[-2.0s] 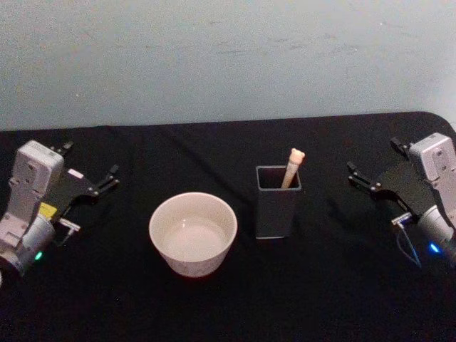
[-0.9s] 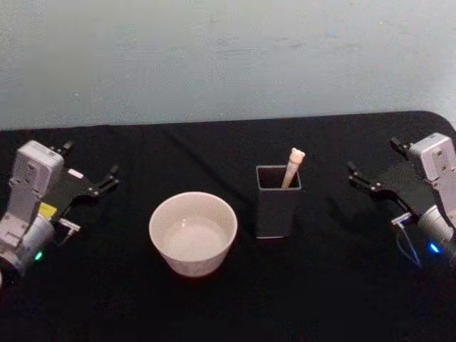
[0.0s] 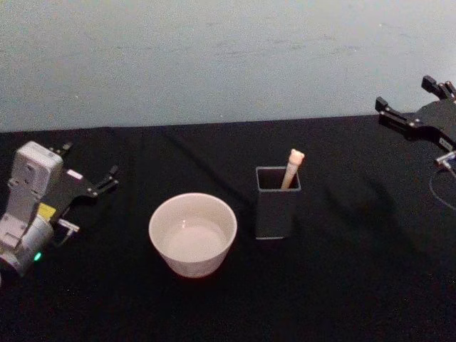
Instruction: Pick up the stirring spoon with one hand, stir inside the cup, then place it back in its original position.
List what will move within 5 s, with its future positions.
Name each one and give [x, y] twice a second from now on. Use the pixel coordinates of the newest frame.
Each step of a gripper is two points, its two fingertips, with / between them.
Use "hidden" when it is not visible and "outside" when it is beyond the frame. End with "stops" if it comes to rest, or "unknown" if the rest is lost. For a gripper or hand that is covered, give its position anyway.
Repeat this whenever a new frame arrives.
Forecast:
robot's right gripper: [381, 101]/[426, 80] [367, 107]/[408, 87] [347, 134]/[382, 111] [327, 150]/[359, 128] [306, 157]/[336, 137] [294, 161]/[323, 142] [290, 168]/[318, 147] [288, 171]/[316, 151] [288, 170]/[315, 150] [288, 170]/[315, 150] [281, 169]/[309, 148]

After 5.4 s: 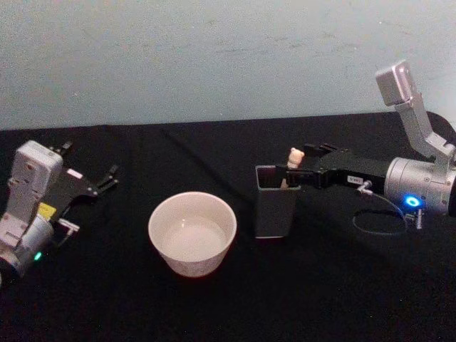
metal spoon with cream bear handle: [284, 188] [284, 188] [283, 189] [282, 190] [284, 184] [288, 171] [294, 154] [298, 126] [279, 113] [243, 134] [219, 167]
robot's right gripper: [280, 169]/[308, 150] [281, 168]/[306, 150] [288, 163]/[300, 154] [292, 161]/[298, 157] [292, 161]/[298, 157] [299, 145]/[305, 141] [312, 117]/[318, 113] [324, 86]/[331, 82] [301, 74]/[307, 71] [259, 99]/[265, 94] [234, 132]/[240, 126]

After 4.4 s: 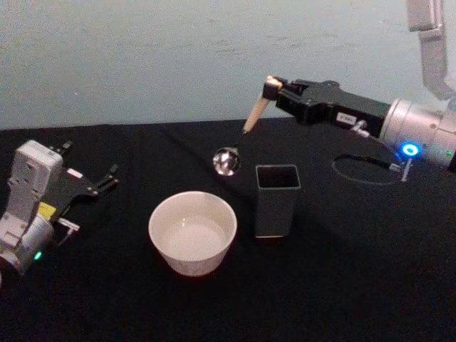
metal spoon with cream bear handle: [248, 128] [224, 160] [214, 187] [203, 210] [196, 199] [204, 194] [207, 210] [198, 208] [193, 201] [196, 212] [199, 220]
robot's right gripper: [267, 91]/[274, 87] [238, 125]/[244, 120] [224, 156]/[229, 149] [208, 183]/[213, 175] [192, 174]/[198, 166] [209, 157]/[215, 150] [215, 183]/[220, 175] [193, 186]/[199, 178] [201, 160]/[207, 152] [215, 178]/[220, 170] [194, 191]/[199, 183]

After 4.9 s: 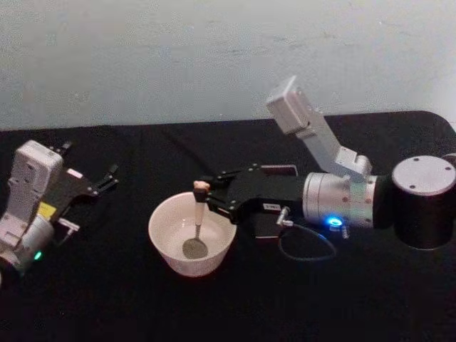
metal spoon with cream bear handle: [198, 222] [203, 214] [208, 207] [203, 203] [209, 183] [241, 154] [282, 126] [300, 135] [292, 154] [289, 176] [288, 185]
robot's right gripper: [200, 192]/[205, 184] [187, 169]/[193, 161] [208, 165]/[214, 157] [202, 179]/[207, 171] [213, 150]/[219, 143] [249, 120]/[256, 115] [304, 89]/[311, 85] [322, 99]/[329, 94] [310, 117]/[316, 113] [302, 142]/[308, 137] [299, 154]/[306, 149]

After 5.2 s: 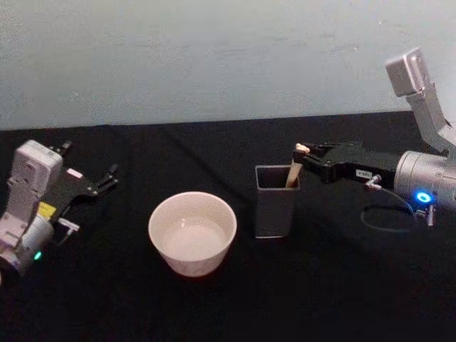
robot's right gripper: [299, 155]/[306, 150] [299, 154]/[306, 149] [291, 158]/[311, 144] [289, 155]/[320, 136] [323, 111]/[366, 96] [335, 161]/[377, 145] stops

